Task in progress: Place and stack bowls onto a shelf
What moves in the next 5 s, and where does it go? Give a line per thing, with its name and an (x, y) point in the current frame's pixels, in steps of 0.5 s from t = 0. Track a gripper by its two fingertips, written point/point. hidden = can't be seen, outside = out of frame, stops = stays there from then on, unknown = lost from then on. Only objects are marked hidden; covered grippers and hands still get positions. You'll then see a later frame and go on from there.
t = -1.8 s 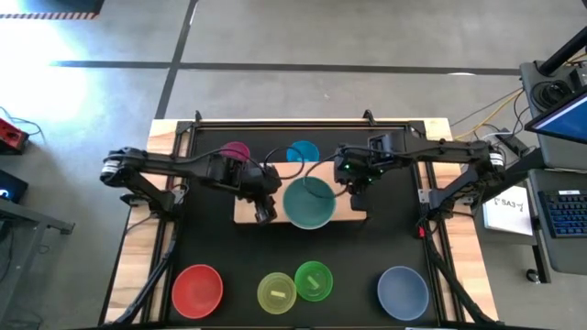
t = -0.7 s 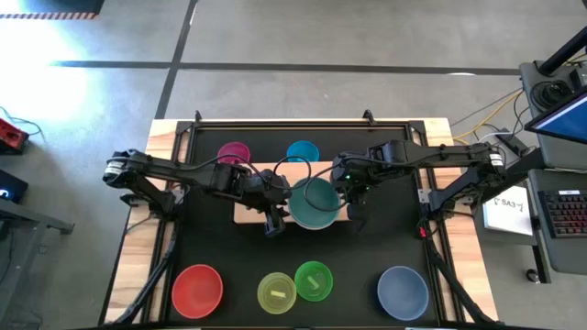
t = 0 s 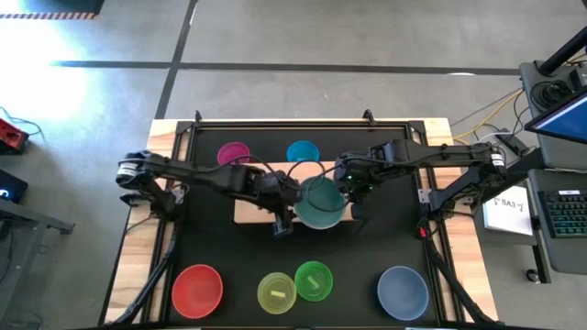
teal bowl: (319, 203) (327, 193) (330, 187) (330, 182) stops
left gripper: (297, 214)/(299, 195) (304, 205)/(306, 186) (308, 198)/(309, 179) (308, 192)/(309, 173) (296, 189)/(296, 171) (288, 189)/(288, 172) (274, 187)/(274, 173) (270, 188)/(268, 174) (264, 181)/(262, 168) (263, 176)/(260, 163) (263, 176)/(260, 164)
right gripper: (346, 204)/(344, 196) (353, 197)/(351, 190) (356, 193)/(354, 186) (356, 192)/(354, 184) (357, 192)/(355, 184) (358, 201)/(355, 190) (367, 232)/(359, 220) (384, 277)/(372, 267) (387, 287)/(373, 279) (387, 287)/(375, 280) (384, 284)/(378, 280)

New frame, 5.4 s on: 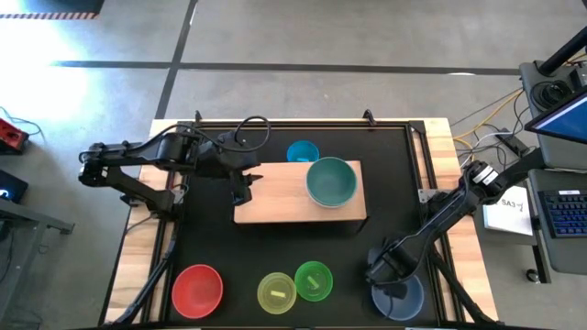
blue bowl: (397, 293) (378, 297) (353, 262) (340, 204) (334, 171) (338, 176) stops
left gripper: (263, 176)/(260, 164) (263, 176)/(260, 164) (262, 176)/(260, 164) (260, 177)/(257, 165) (257, 178)/(255, 166) (255, 179)/(252, 168) (253, 180)/(250, 168) (244, 184)/(241, 172) (213, 235)/(219, 226) (188, 279)/(201, 273) (189, 282)/(196, 278)
right gripper: (382, 283)/(377, 280) (376, 279)/(372, 274) (365, 245)/(362, 240) (355, 191)/(355, 187) (350, 161)/(353, 157) (353, 165)/(357, 161) (351, 167)/(356, 161) (347, 163)/(354, 152) (336, 172)/(339, 159) (323, 185)/(323, 173) (318, 187)/(322, 175)

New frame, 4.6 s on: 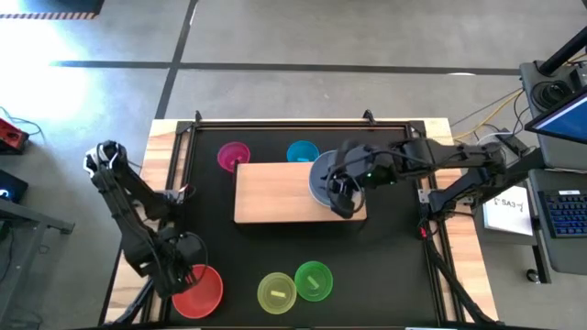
red bowl: (197, 291) (195, 291) (197, 294) (204, 277) (220, 235) (242, 178) (260, 135) (271, 119) (280, 117) (288, 116) (298, 120)
left gripper: (187, 282)/(200, 277) (190, 282)/(195, 279) (192, 286)/(195, 283) (191, 271)/(194, 268) (201, 235)/(202, 231) (225, 183)/(226, 179) (249, 140)/(249, 137) (261, 124)/(261, 121) (268, 122)/(268, 118) (274, 121)/(274, 117) (278, 126)/(280, 115)
right gripper: (321, 189)/(321, 177) (317, 187)/(323, 175) (316, 186)/(322, 174) (316, 186)/(322, 174) (311, 185)/(315, 174) (310, 167)/(310, 154) (306, 143)/(304, 129) (297, 132)/(296, 119) (297, 127)/(298, 113) (302, 123)/(304, 112) (308, 122)/(310, 115)

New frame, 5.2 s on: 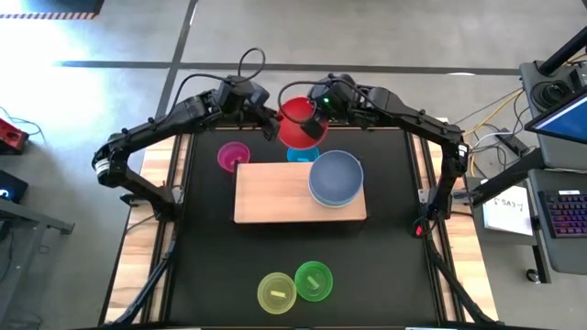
red bowl: (302, 123) (304, 127) (310, 110) (316, 131) (322, 158) (327, 174) (331, 178) (336, 178) stops
left gripper: (279, 129)/(283, 115) (282, 124)/(289, 110) (283, 106)/(277, 97) (276, 114)/(273, 103) (271, 124)/(271, 110) (270, 125)/(270, 111) (270, 126)/(269, 113) (270, 126)/(269, 113) (268, 128)/(268, 114) (262, 131)/(265, 118) (237, 154)/(250, 139)
right gripper: (311, 122)/(313, 117) (313, 124)/(315, 119) (319, 109)/(321, 105) (327, 124)/(330, 119) (333, 145)/(336, 141) (336, 162)/(339, 157) (340, 167)/(342, 162) (343, 168)/(347, 163) (341, 167)/(349, 161) (339, 162)/(351, 157) (337, 157)/(349, 152)

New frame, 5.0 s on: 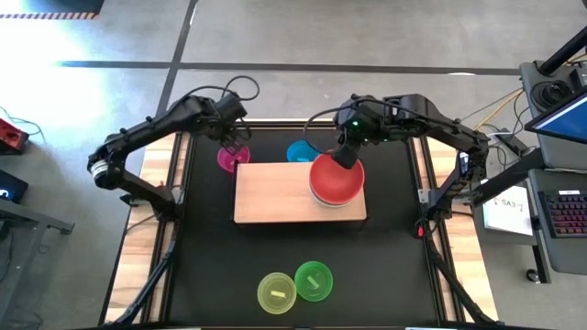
small pink translucent bowl: (234, 157) (234, 157) (234, 157) (234, 149) (235, 142) (250, 154) (266, 165) (268, 180) (269, 189) stops
left gripper: (237, 154)/(250, 139) (230, 160)/(243, 149) (231, 159)/(240, 150) (231, 151)/(238, 145) (231, 143)/(235, 139) (245, 153)/(249, 149) (260, 162)/(264, 159) (262, 178)/(267, 173) (260, 187)/(270, 178) (264, 166)/(276, 153) (277, 147)/(289, 135)

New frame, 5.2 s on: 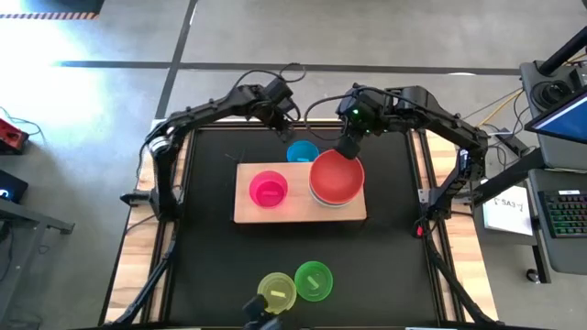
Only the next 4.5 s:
small blue translucent bowl: (303, 156) (303, 156) (303, 156) (302, 156) (299, 157) (288, 152) (277, 148) (269, 153) (267, 172) (265, 185)
left gripper: (284, 143)/(295, 132) (293, 152)/(304, 141) (296, 157)/(306, 147) (299, 157)/(304, 152) (296, 156)/(299, 152) (283, 150)/(287, 146) (270, 145)/(274, 141) (262, 149)/(267, 146) (261, 169)/(267, 166) (260, 183)/(269, 178)
third gripper: (262, 301)/(278, 313) (271, 299)/(286, 310) (275, 300)/(288, 310) (276, 302)/(287, 310) (274, 302)/(285, 309) outside outside outside outside outside

